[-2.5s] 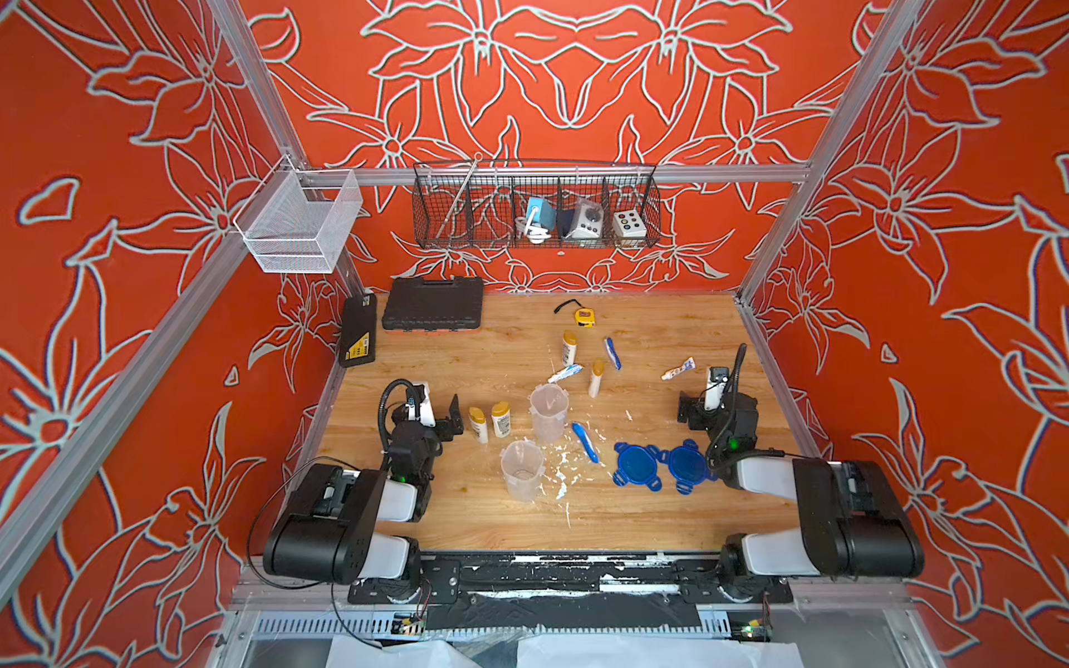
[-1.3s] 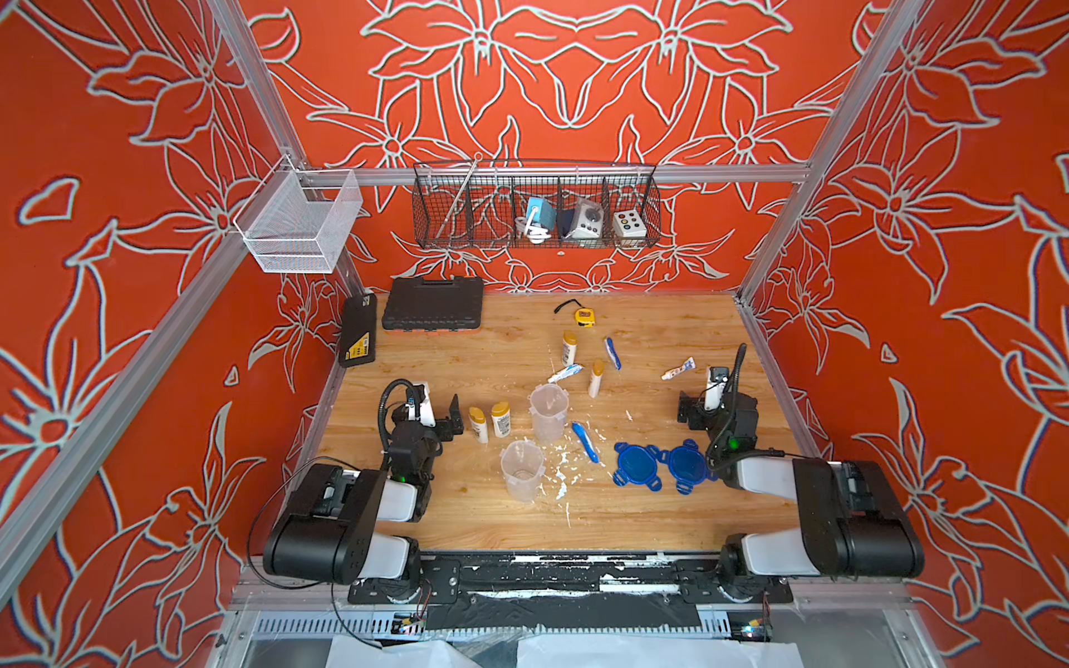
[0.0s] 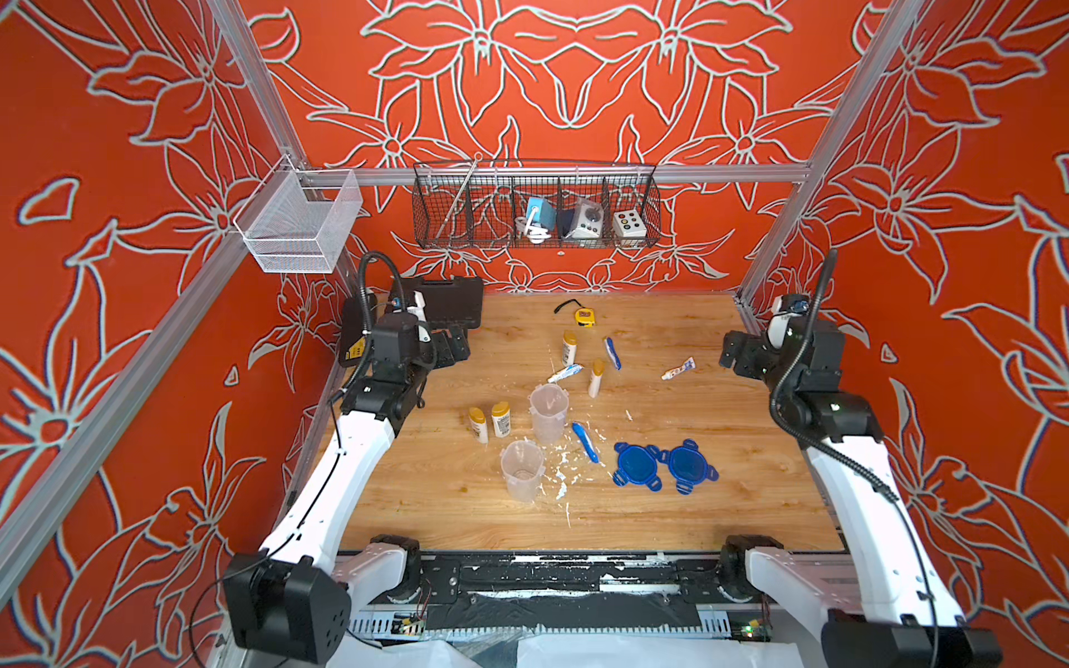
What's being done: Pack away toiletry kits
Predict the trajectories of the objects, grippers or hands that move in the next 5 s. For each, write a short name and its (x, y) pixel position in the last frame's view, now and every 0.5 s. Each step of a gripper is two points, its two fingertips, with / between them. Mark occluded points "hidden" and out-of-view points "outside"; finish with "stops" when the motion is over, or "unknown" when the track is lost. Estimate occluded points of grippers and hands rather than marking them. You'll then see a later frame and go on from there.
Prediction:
wide white bottle with yellow cap: (501, 419) (501, 419) (501, 419) (501, 419) (501, 419) (501, 419) (502, 419) (503, 402) (483, 412) (494, 444) hidden
robot's left gripper: (423, 338)/(465, 329) (459, 399)/(501, 396) (473, 408)/(516, 412) (483, 401)/(511, 408) (490, 401)/(514, 409) (494, 406)/(512, 413) (497, 410)/(509, 414) (497, 391)/(506, 394) (471, 392)/(482, 392) (480, 442)/(490, 443) (502, 449)/(512, 451)
robot's right gripper: (727, 336)/(777, 347) (669, 388)/(712, 386) (638, 419)/(671, 402) (634, 415)/(666, 396) (639, 414)/(672, 397) (641, 410)/(675, 395) (640, 398)/(674, 382) (646, 388)/(682, 373) (657, 402)/(694, 388) (664, 405)/(702, 391) (668, 407)/(706, 395)

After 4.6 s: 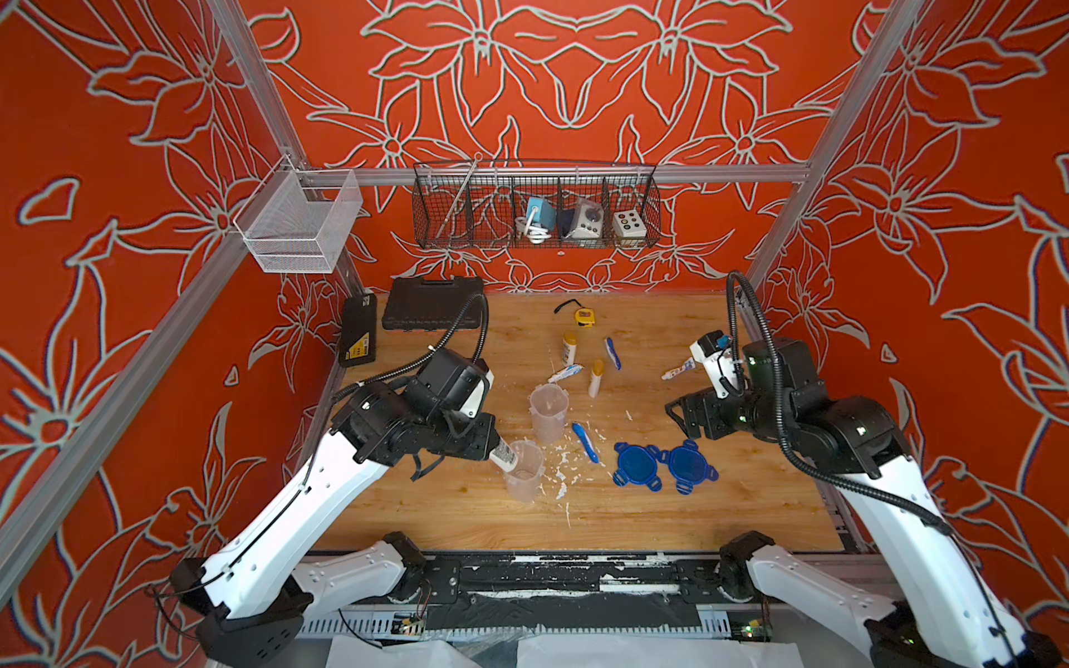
wide white bottle with yellow cap: (498, 451) hidden hidden (519, 476) stops
slim white bottle with yellow cap: hidden hidden hidden hidden (479, 426) (479, 426) (479, 426) (478, 427) (484, 404) (503, 429) (524, 457)
robot's left gripper: (488, 441)/(498, 442) (505, 450)/(514, 453) (513, 462)/(528, 468) (520, 430)/(551, 442) (453, 409)/(496, 411) (459, 416)/(500, 415) (467, 423)/(494, 422) (473, 420)/(485, 420) (475, 400)/(484, 400) (511, 436)/(521, 439) (520, 453)/(530, 456)
robot's right gripper: (666, 408)/(705, 394) (667, 407)/(706, 395) (664, 407)/(701, 392) (657, 396)/(693, 379) (639, 411)/(674, 388) (605, 458)/(625, 420) (597, 452)/(617, 412) (598, 449)/(619, 410) (601, 442)/(626, 404) (604, 433)/(634, 401) (613, 435)/(647, 405)

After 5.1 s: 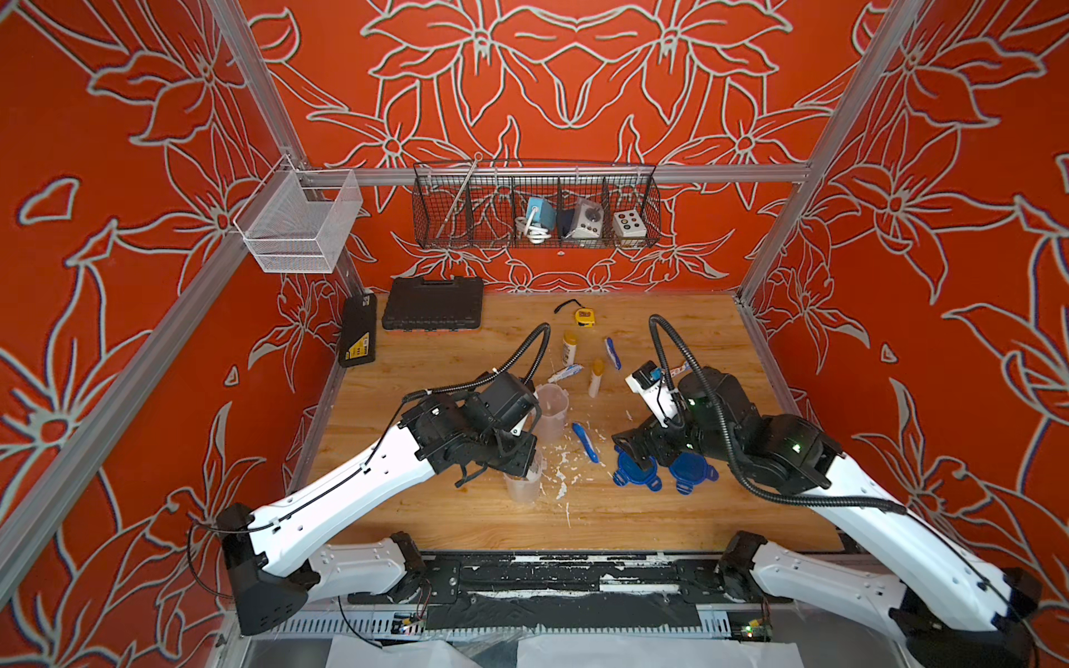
blue travel toothbrush: (585, 443) (585, 443) (585, 443) (584, 442) (583, 441) (587, 435) (604, 426) (617, 433) (609, 435) (579, 437) (542, 441)
robot's left gripper: (521, 454)/(531, 457) (519, 462)/(529, 465) (514, 462)/(539, 469) (513, 451)/(550, 457) (496, 438)/(534, 440) (498, 435)/(537, 438) (530, 438)/(565, 439) (573, 426)/(603, 427) (597, 425)/(617, 425) (602, 425)/(607, 426) (530, 419)/(536, 421)
robot's right gripper: (614, 437)/(647, 408) (611, 460)/(640, 433) (596, 460)/(623, 437) (585, 462)/(608, 447) (584, 455)/(597, 446) (591, 450)/(598, 446) (611, 435)/(618, 431) (622, 451)/(627, 445) (617, 455)/(622, 449) (615, 457)/(624, 444) (621, 452)/(648, 428)

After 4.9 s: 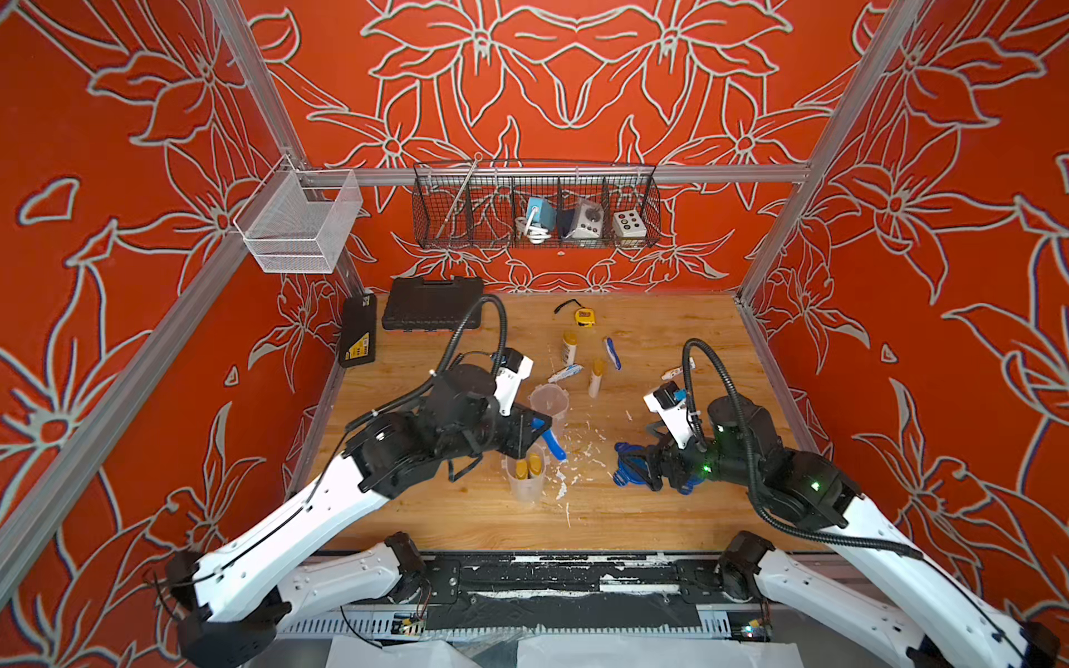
blue travel toothbrush: (550, 439) (509, 446) hidden hidden (516, 451) (519, 456) (518, 462) hidden hidden (513, 469) (513, 469)
robot's left gripper: (545, 420)/(550, 422) (506, 424)/(512, 426) (507, 426)/(513, 428) (512, 429)/(518, 431) (509, 430)/(516, 432) (516, 431)/(522, 433) (513, 431)/(520, 433) (498, 435)/(527, 445) (504, 400)/(551, 416) (520, 397)/(566, 417) (522, 394)/(567, 413)
robot's right gripper: (620, 455)/(645, 430) (628, 447)/(658, 425) (629, 447)/(659, 425) (628, 446)/(658, 424) (626, 446)/(656, 423) (628, 444)/(659, 422) (627, 442)/(659, 419) (633, 409)/(669, 389) (685, 371)/(721, 380) (677, 357)/(705, 370) (675, 361)/(698, 373)

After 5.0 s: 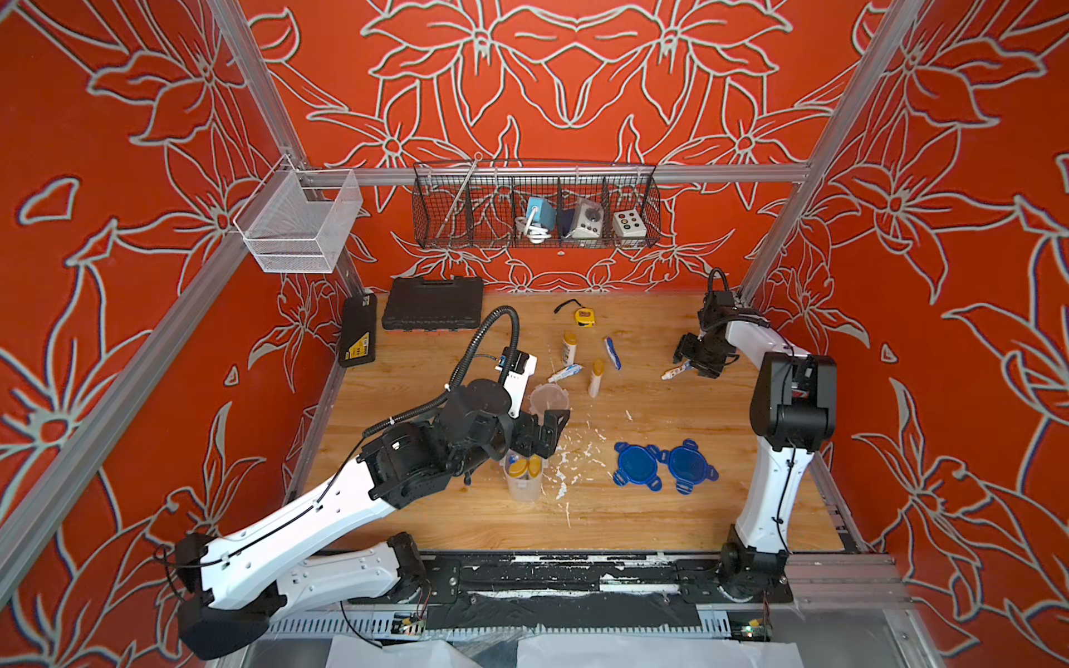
small white toothpaste tube: (678, 369) (678, 369) (684, 379) (676, 389) (662, 394) (654, 395) (651, 396) (650, 394) (636, 397) (618, 401) hidden
robot's left gripper: (522, 394)/(567, 413) (517, 391)/(562, 408) (511, 391)/(557, 408) (530, 401)/(571, 427) (564, 397)/(602, 431) (602, 399)/(639, 427) (628, 396)/(659, 418) (641, 399)/(660, 412) (649, 405)/(652, 407) (610, 410)/(614, 413) (520, 463)/(524, 466)
robot's right gripper: (675, 361)/(698, 373) (678, 366)/(696, 376) (684, 373)/(689, 375) (680, 385)/(682, 387) (660, 394)/(662, 397) (651, 388)/(653, 393) (650, 391)/(652, 396) (651, 391)/(653, 397) (650, 392)/(654, 402) (657, 360)/(676, 385) (662, 359)/(692, 375)

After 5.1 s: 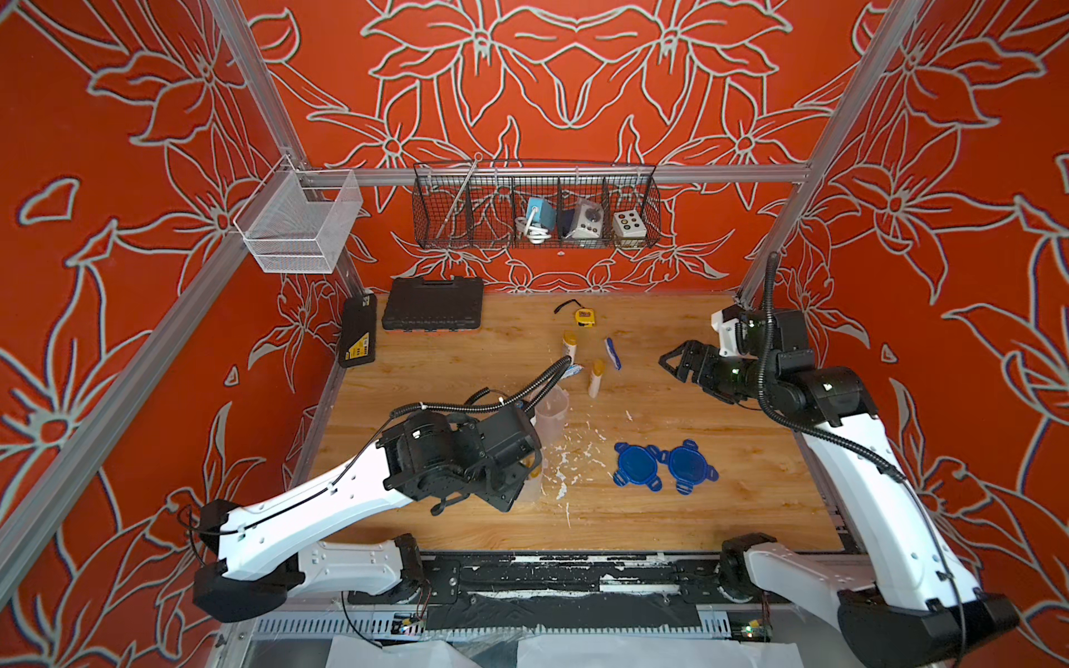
robot's left gripper: (508, 476)/(512, 478) (505, 480)/(509, 483) (517, 471)/(521, 474) (520, 478)/(524, 480) (520, 479)/(524, 482) (520, 462)/(544, 478) (533, 438)/(571, 460) (530, 434)/(566, 450) (519, 426)/(556, 439) (515, 422)/(553, 431) (512, 422)/(550, 429)
robot's right gripper: (661, 360)/(692, 376) (661, 364)/(692, 377) (660, 365)/(693, 379) (659, 366)/(693, 380) (660, 368)/(694, 380) (672, 375)/(714, 384) (667, 445)/(712, 449) (633, 447)/(674, 448) (621, 467)/(662, 469) (616, 469)/(656, 468) (615, 468)/(655, 463)

